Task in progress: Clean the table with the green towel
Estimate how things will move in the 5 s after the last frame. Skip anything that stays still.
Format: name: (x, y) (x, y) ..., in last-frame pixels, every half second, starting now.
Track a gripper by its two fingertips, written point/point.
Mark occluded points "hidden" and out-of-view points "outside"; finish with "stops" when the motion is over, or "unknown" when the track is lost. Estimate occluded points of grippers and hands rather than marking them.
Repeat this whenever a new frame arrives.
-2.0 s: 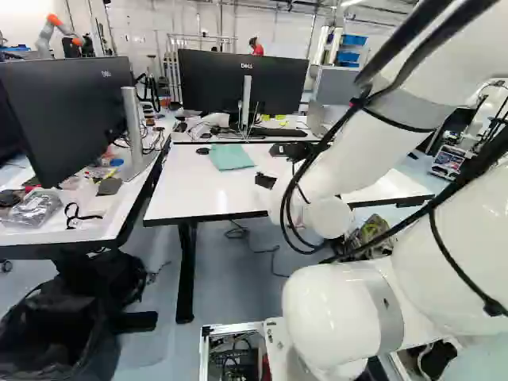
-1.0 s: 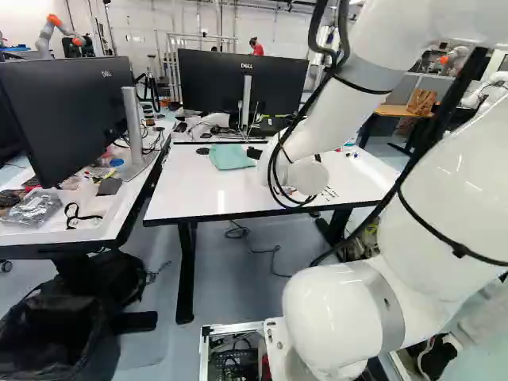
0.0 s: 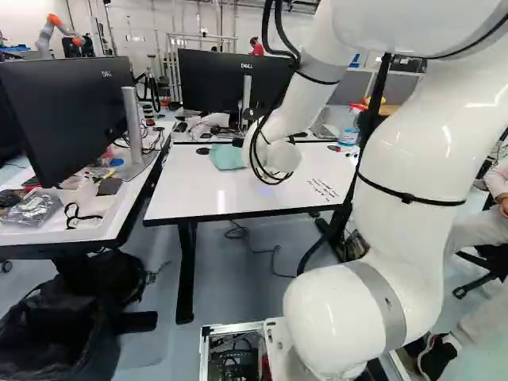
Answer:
green towel: (231, 156) (231, 156) (231, 156) (231, 156) (231, 156) (231, 156) (231, 156) (230, 156) (231, 154) (234, 150) (241, 147)
robot's right gripper: (237, 140)/(267, 139) (230, 139)/(258, 138) (223, 144)/(250, 142) (220, 150)/(247, 148) (221, 157)/(247, 155) (221, 160)/(247, 157) (225, 160)/(242, 158) (232, 160)/(235, 159) (234, 154)/(237, 154) (239, 145)/(242, 145) (244, 140)/(247, 140)

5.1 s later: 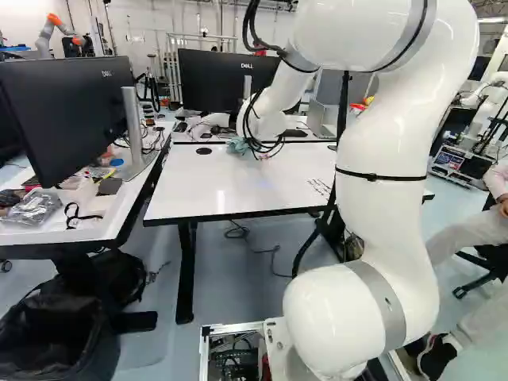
green towel: (243, 146) (253, 146) (262, 147) (266, 149) (266, 153) (266, 155) (266, 155) (267, 156) (268, 155) (270, 152) (268, 149)
robot's right gripper: (246, 140)/(249, 140) (257, 141)/(260, 141) (267, 142)/(270, 142) (270, 143)/(272, 143) (269, 150)/(272, 150) (268, 153)/(271, 153) (268, 156)/(271, 156) (268, 158)/(271, 158) (271, 156)/(274, 156) (276, 153)/(278, 153) (271, 150)/(274, 150)

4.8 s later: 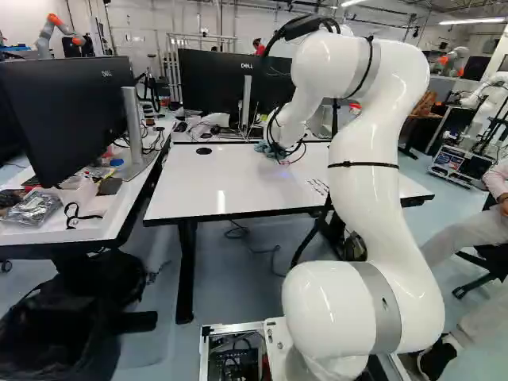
green towel: (270, 149) (266, 150) (262, 152) (261, 154) (262, 157) (264, 159) (269, 157) (270, 154) (268, 150) (262, 148) (256, 148)
robot's right gripper: (274, 150)/(277, 150) (267, 151)/(269, 151) (262, 154)/(265, 154) (258, 158)/(261, 158) (259, 163)/(262, 163) (269, 163)/(272, 163) (276, 160)/(278, 160) (277, 155)/(280, 155) (273, 151)/(275, 151) (264, 150)/(267, 150) (257, 151)/(259, 151)

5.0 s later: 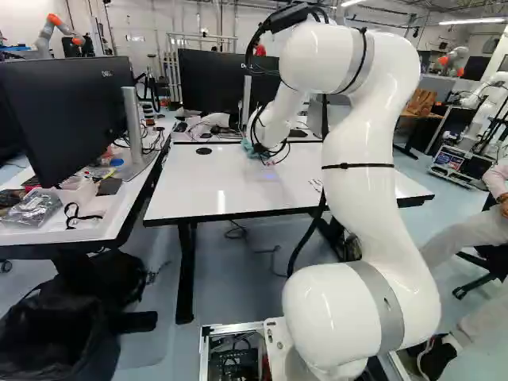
green towel: (256, 148) (254, 152) (254, 154) (252, 155) (245, 155) (237, 158) (235, 164) (238, 168) (240, 167) (247, 162) (254, 158)
robot's right gripper: (257, 151)/(259, 151) (254, 155)/(257, 155) (256, 160)/(259, 160) (255, 156)/(258, 156) (246, 151)/(249, 151) (239, 154)/(242, 154) (237, 159)/(241, 159) (240, 164)/(243, 164) (240, 164)/(243, 164) (243, 158)/(246, 158) (254, 150)/(257, 150)

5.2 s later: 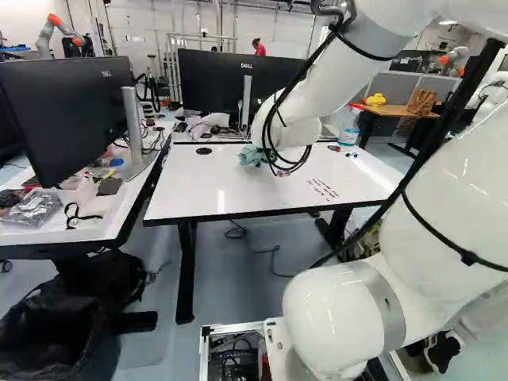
green towel: (256, 156) (269, 156) (281, 156) (293, 156) (303, 153) (313, 151) (311, 160) (308, 168) (303, 173) (302, 177) (309, 178)
robot's right gripper: (259, 149)/(262, 149) (271, 150)/(274, 150) (283, 150)/(286, 150) (294, 150)/(298, 150) (305, 149)/(309, 150) (313, 145)/(316, 146) (315, 154)/(318, 155) (310, 163)/(314, 165) (305, 171)/(308, 173) (301, 177)/(304, 180) (312, 177)/(315, 180)

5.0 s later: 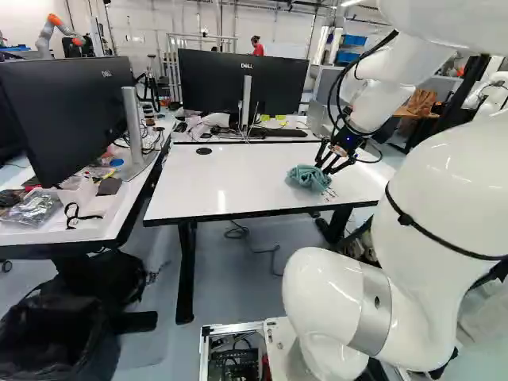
green towel: (309, 178) (312, 181) (315, 184) (317, 185) (319, 185) (329, 187) (326, 181) (323, 176) (319, 172) (313, 174) (310, 176)
robot's right gripper: (312, 177)/(315, 180) (319, 178)/(322, 181) (321, 186)/(324, 188) (323, 189)/(326, 191) (325, 189)/(328, 191) (337, 191)/(340, 194) (340, 186)/(343, 189) (334, 179)/(336, 181) (324, 173)/(326, 176) (314, 175)/(317, 177) (309, 180)/(311, 182)

